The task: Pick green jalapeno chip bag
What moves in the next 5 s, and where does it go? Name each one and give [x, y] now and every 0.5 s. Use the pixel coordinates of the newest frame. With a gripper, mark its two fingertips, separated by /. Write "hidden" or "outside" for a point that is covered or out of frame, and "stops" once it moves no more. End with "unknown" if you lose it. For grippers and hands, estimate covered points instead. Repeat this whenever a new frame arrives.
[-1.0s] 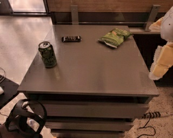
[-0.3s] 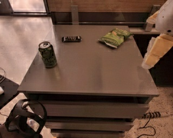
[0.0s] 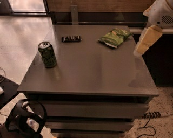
green jalapeno chip bag: [115, 38] [115, 38] [115, 38] [115, 38] [115, 38] [115, 38] [115, 38] [114, 38] [112, 37] [111, 36] [110, 36]
robot gripper with tan fingers: [137, 54]/[144, 13] [129, 43]/[142, 9] [122, 37]/[139, 9] [120, 36]/[137, 11] [119, 36]/[135, 14] [114, 38]/[131, 19] [110, 39]/[126, 23] [107, 41]/[121, 27] [105, 43]/[112, 32] [106, 42]/[109, 35] [106, 42]/[108, 36]

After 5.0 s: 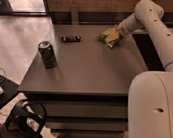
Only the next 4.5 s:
green jalapeno chip bag: [110, 36] [110, 36] [110, 36] [110, 36] [110, 36] [110, 36] [110, 34] [110, 31] [111, 27] [110, 24]
robot gripper with tan fingers: [106, 42]/[108, 36] [106, 42]/[108, 36] [106, 41]/[108, 36] [106, 41]/[108, 36] [106, 41]/[108, 36] [106, 41]/[108, 36] [106, 39]/[108, 34] [107, 36]/[108, 30] [108, 33]/[109, 27] [107, 29]/[108, 24]

